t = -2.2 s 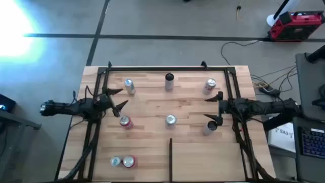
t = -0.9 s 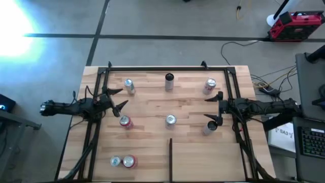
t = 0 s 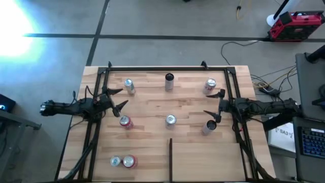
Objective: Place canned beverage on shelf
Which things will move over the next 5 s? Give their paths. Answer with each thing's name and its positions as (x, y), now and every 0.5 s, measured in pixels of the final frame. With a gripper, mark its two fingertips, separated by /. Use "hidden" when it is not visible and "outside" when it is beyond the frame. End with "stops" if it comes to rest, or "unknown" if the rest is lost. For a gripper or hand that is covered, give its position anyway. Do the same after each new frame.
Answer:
robot's right gripper: (202, 112)/(204, 98) (203, 110)/(205, 96) (202, 106)/(207, 93) (203, 101)/(208, 92) (203, 101)/(208, 92) (203, 100)/(208, 92) (212, 92)/(219, 82) (216, 90)/(229, 88) (208, 91)/(222, 90) (205, 105)/(217, 102) (205, 119)/(219, 117)

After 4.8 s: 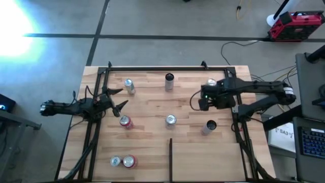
slim silver can with black top: (210, 128) hidden hidden hidden hidden hidden hidden (230, 160) hidden hidden hidden
robot's right gripper: (204, 112)/(218, 110) (209, 130)/(221, 125) (204, 133)/(215, 125) (203, 131)/(214, 124) (206, 130)/(213, 127) (215, 130)/(223, 128) (227, 146)/(237, 145) (229, 158)/(239, 160) (237, 162)/(247, 163) (242, 166)/(252, 164) (240, 170)/(249, 168)

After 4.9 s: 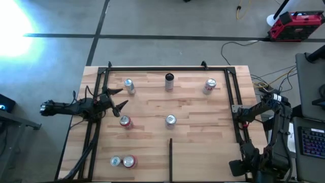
robot's right gripper: (240, 169)/(249, 167) (240, 171)/(250, 170) (239, 172)/(251, 170) (243, 169)/(255, 167) (228, 147)/(236, 143) (211, 120)/(219, 118) (204, 94)/(213, 96) (204, 85)/(213, 89) (205, 87)/(217, 92) (208, 77)/(220, 83) (207, 80)/(218, 85)

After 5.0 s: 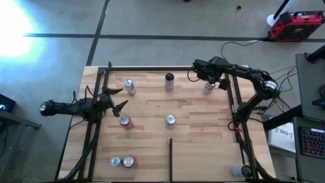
silver can with red lettering: (209, 86) (209, 86) (208, 86) (207, 88) (209, 96) hidden hidden hidden hidden hidden hidden
robot's right gripper: (207, 80)/(218, 85) (204, 81)/(215, 86) (204, 81)/(213, 85) (203, 80)/(211, 84) (204, 96)/(214, 100) (206, 119)/(217, 122) (216, 139)/(228, 141) (214, 152)/(226, 152) (217, 164)/(230, 164) (218, 168)/(231, 168) (218, 168)/(231, 169)

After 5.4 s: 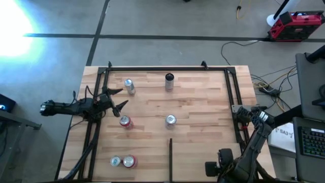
robot's right gripper: (217, 168)/(230, 168) (217, 169)/(231, 169) (217, 168)/(230, 167) (218, 168)/(230, 169) (220, 171)/(232, 174) (219, 172)/(232, 176) (217, 172)/(233, 175) (222, 167)/(238, 170) (215, 153)/(230, 157) (204, 120)/(217, 124) (177, 94)/(189, 93)

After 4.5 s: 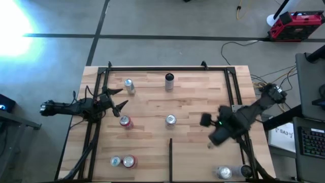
slim silver can with black top: (169, 82) (169, 82) hidden hidden (169, 82) (173, 85) (179, 88) (185, 91) (195, 94) (204, 106) (211, 115)
robot's right gripper: (204, 120)/(217, 124) (177, 94)/(189, 93) (167, 84)/(177, 80) (163, 80)/(173, 75) (164, 82)/(174, 77) (164, 81)/(173, 76) (166, 82)/(172, 80) (183, 83)/(190, 85) (194, 87)/(200, 93) (205, 99)/(209, 106) (211, 108)/(216, 116)

